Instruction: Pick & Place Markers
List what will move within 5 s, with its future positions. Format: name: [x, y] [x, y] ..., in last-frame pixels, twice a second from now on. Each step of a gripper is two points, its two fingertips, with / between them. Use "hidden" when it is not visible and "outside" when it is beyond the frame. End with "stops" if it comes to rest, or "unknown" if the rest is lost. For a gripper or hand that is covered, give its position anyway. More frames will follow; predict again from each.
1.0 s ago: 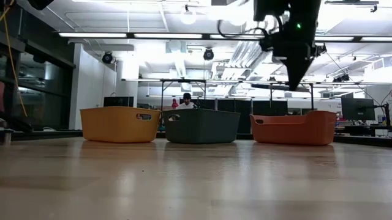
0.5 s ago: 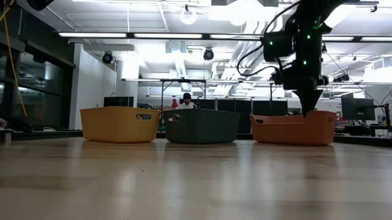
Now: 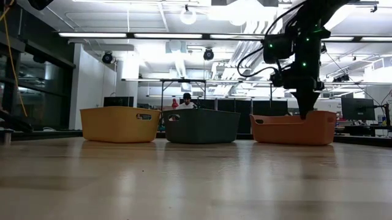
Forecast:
robot's left gripper: outside outside outside [118, 3]/outside [113, 4]/outside [123, 18]/[124, 10] [134, 37]/[134, 31] [114, 37]/[114, 35] [111, 46]/[111, 46] [111, 48]/[111, 48] [107, 48]/[107, 48]
robot's right gripper: [304, 120]/[304, 120] [288, 106]/[289, 106] [280, 86]/[280, 86] [299, 67]/[299, 67] [297, 53]/[297, 53] [293, 38]/[293, 38] [285, 36]/[285, 36] [287, 41]/[287, 41] [287, 45]/[287, 45] [289, 43]/[289, 43] [299, 61]/[299, 61]

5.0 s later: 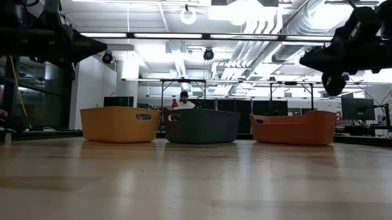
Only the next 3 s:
robot's right gripper: [299, 61]/[299, 61] [303, 69]/[303, 69] stops

